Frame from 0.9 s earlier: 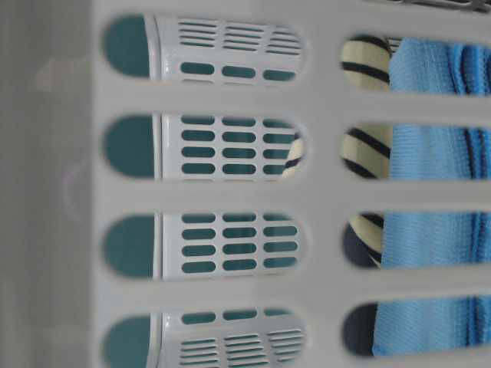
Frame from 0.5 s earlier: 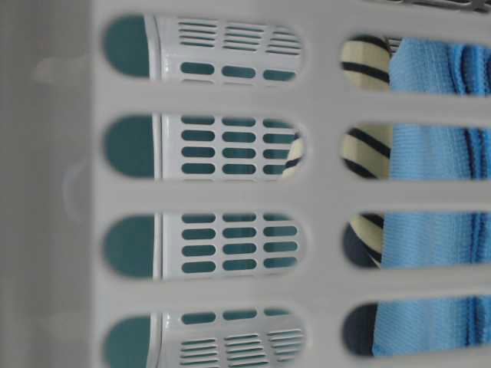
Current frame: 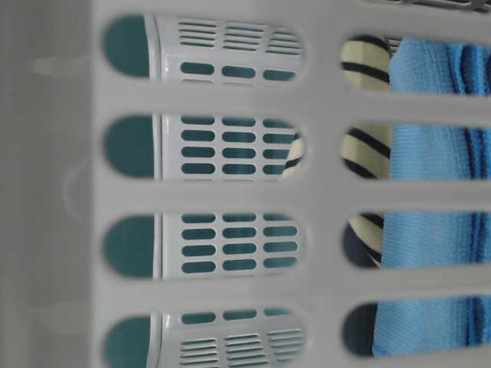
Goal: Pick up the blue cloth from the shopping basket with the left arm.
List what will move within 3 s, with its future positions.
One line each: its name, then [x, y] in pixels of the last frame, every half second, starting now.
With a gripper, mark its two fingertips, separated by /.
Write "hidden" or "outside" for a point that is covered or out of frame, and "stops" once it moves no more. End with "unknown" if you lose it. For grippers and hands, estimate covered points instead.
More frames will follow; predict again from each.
blue cloth: [440, 198] [440, 198] [440, 198] [440, 198] [443, 199] [311, 195] [144, 189]
robot gripper: outside outside [259, 221]/[230, 198] [382, 219]/[343, 193] [475, 220]/[448, 205] outside outside

